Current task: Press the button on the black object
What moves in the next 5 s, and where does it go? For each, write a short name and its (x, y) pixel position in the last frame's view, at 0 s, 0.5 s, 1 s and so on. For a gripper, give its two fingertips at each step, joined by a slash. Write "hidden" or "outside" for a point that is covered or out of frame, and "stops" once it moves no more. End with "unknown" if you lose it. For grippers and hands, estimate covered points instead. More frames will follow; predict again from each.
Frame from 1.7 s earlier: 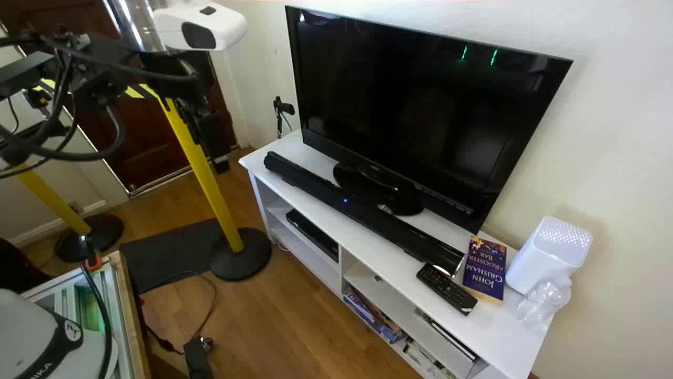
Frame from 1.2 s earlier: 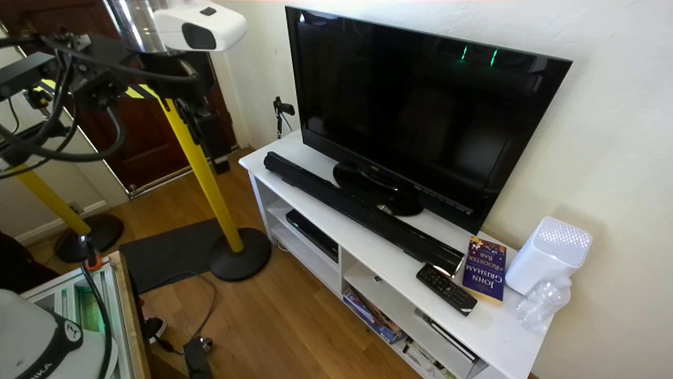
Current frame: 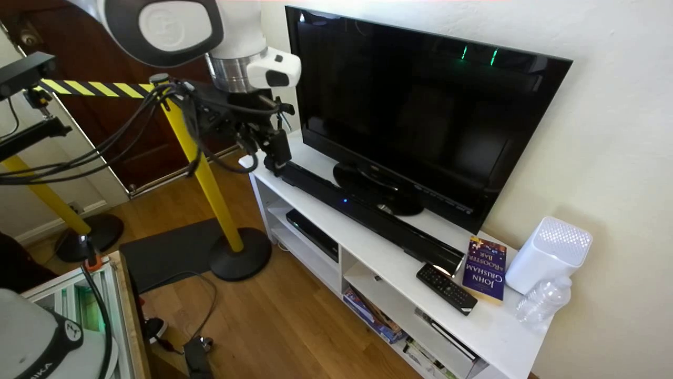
gripper: (281, 174)/(256, 155) (313, 175)/(286, 161) (322, 182)/(296, 169) (325, 191)/(300, 178) (341, 207)/(318, 194) (357, 192)/(337, 183) (356, 188)/(349, 185) (354, 184)/(353, 184) (354, 186)/(354, 186) (354, 189)/(354, 189) (358, 190)/(358, 190)

